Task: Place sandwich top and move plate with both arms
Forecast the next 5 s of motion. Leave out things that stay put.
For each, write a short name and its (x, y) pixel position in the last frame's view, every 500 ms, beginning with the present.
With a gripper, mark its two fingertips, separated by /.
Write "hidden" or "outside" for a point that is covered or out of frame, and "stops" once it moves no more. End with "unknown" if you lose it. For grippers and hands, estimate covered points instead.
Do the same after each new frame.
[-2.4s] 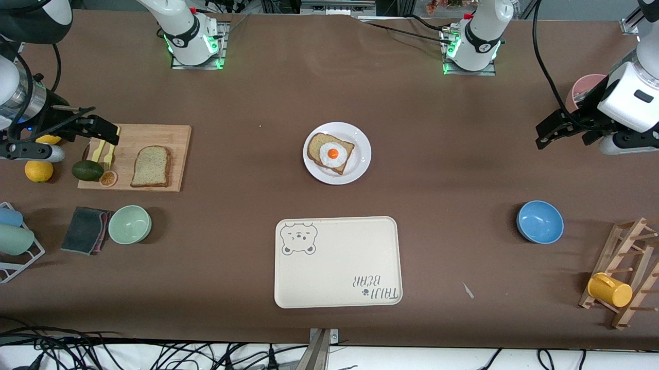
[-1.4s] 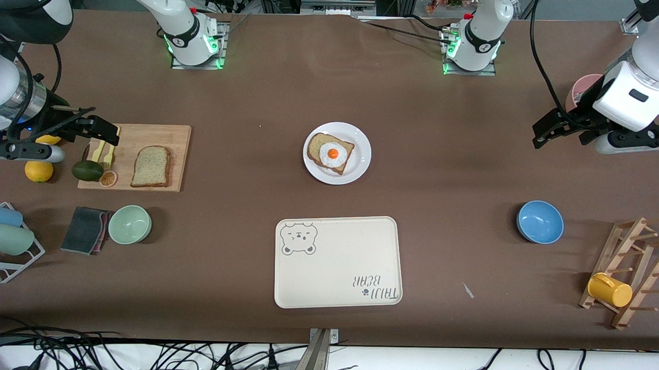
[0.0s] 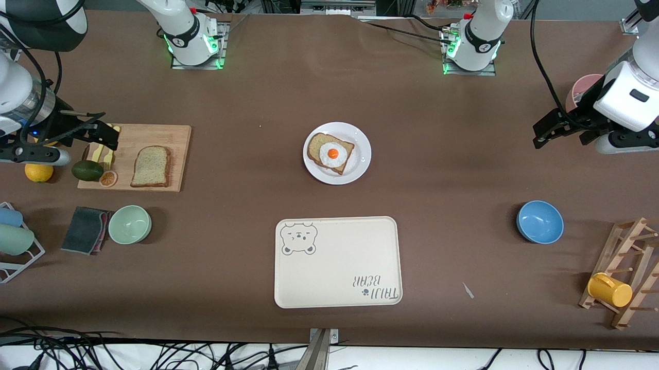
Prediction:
plain bread slice: (151, 166) (151, 166) (151, 166) (151, 166) (151, 166) (151, 166) (151, 166) (151, 166) (151, 166) (163, 166) (178, 165)
robot's right gripper: (73, 143)/(114, 147) (81, 141)/(120, 146) (95, 143)/(131, 148) (129, 146)/(156, 150) (149, 152)/(170, 157) (151, 157)/(170, 160) (155, 162)/(173, 164) (161, 163)/(165, 164) (161, 162)/(163, 162) (158, 162)/(159, 162) (189, 158)/(190, 158)

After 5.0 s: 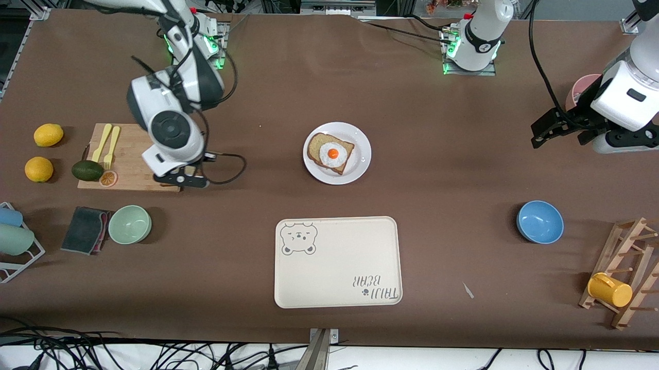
plain bread slice: (179, 165) (246, 161) (301, 161) (329, 151) stops
robot's right gripper: (192, 158)/(193, 158) (257, 148)/(259, 148) (312, 147)/(313, 148) (340, 138)/(341, 138) (341, 138)/(343, 138) (340, 141)/(341, 141) (340, 143)/(345, 142) (317, 157)/(342, 154) (263, 176)/(295, 178) (209, 183)/(244, 189) (159, 177)/(196, 184)

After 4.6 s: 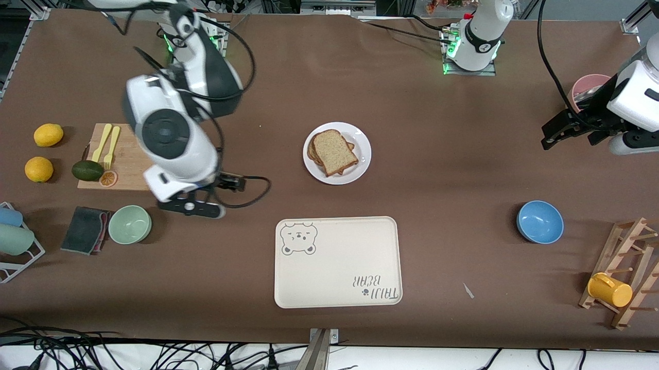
robot's left gripper: (545, 145)/(588, 141) (545, 149)/(588, 144) (557, 155)/(599, 148) (558, 156)/(599, 149) (560, 158)/(600, 150) (544, 163)/(581, 155) (524, 172)/(557, 165) (480, 170)/(507, 164) (445, 170)/(471, 167) (417, 162)/(436, 163) (389, 159)/(406, 161)
robot's right gripper: (196, 181)/(231, 188) (148, 174)/(186, 182) (120, 159)/(156, 167) (72, 135)/(110, 140) (65, 122)/(106, 128) (71, 130)/(111, 136) (75, 134)/(115, 136) (67, 131)/(107, 133) (74, 131)/(114, 132) stops

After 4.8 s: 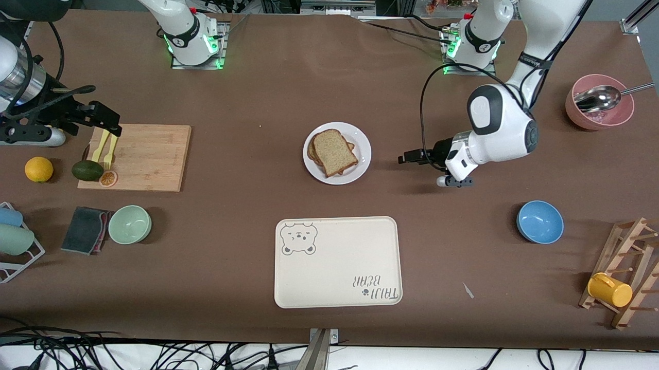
plain bread slice: (334, 152) (334, 152) (334, 152) (334, 152) (334, 152) (332, 154) (330, 157) (329, 175) (330, 193) (333, 221) (338, 249)
white round plate: (337, 153) (337, 153) (337, 153) (337, 153) (337, 153) (336, 155) (334, 157) (334, 173) (334, 190) (335, 217) (340, 244)
bread slice with fried egg: (331, 153) (331, 153) (331, 153) (331, 153) (331, 153) (329, 155) (328, 157) (327, 174) (327, 191) (328, 218) (332, 244)
robot's left gripper: (399, 160)/(417, 161) (376, 155)/(392, 157) (364, 150)/(379, 152) (357, 149)/(371, 151) (358, 148)/(366, 149) (360, 147)/(364, 147) (359, 147)/(360, 147) (359, 162)/(360, 162) (360, 175)/(361, 175) (359, 197)/(360, 197) (367, 233)/(368, 233)
robot's right gripper: (78, 132)/(118, 133) (79, 133)/(119, 134) (80, 134)/(120, 135) (81, 135)/(121, 136) (90, 144)/(130, 144) (72, 144)/(110, 150) (64, 141)/(102, 148) (40, 124)/(80, 132) (45, 128)/(84, 135) (52, 128)/(92, 134) (57, 130)/(97, 136)

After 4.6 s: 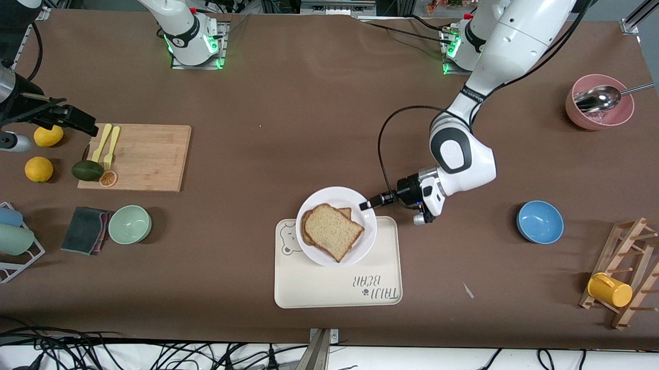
plain bread slice: (334, 231) (339, 256) (345, 280) stops
white round plate: (336, 227) (341, 250) (347, 273) stops
bread slice with fried egg: (328, 227) (334, 251) (339, 274) stops
robot's left gripper: (360, 208)/(361, 208) (369, 241)/(369, 241) (366, 250)/(367, 250) (363, 252)/(370, 248) (362, 241)/(372, 237) (371, 217)/(385, 215) (398, 200)/(416, 201) (460, 194)/(481, 196) (490, 189)/(519, 186) (511, 176)/(544, 172) (537, 156)/(576, 151)
robot's right gripper: (54, 126)/(95, 133) (57, 133)/(98, 138) (70, 135)/(110, 139) (69, 136)/(109, 138) (63, 135)/(103, 138) (61, 134)/(101, 137) (59, 134)/(100, 137) (61, 134)/(101, 137) (68, 133)/(108, 138) stops

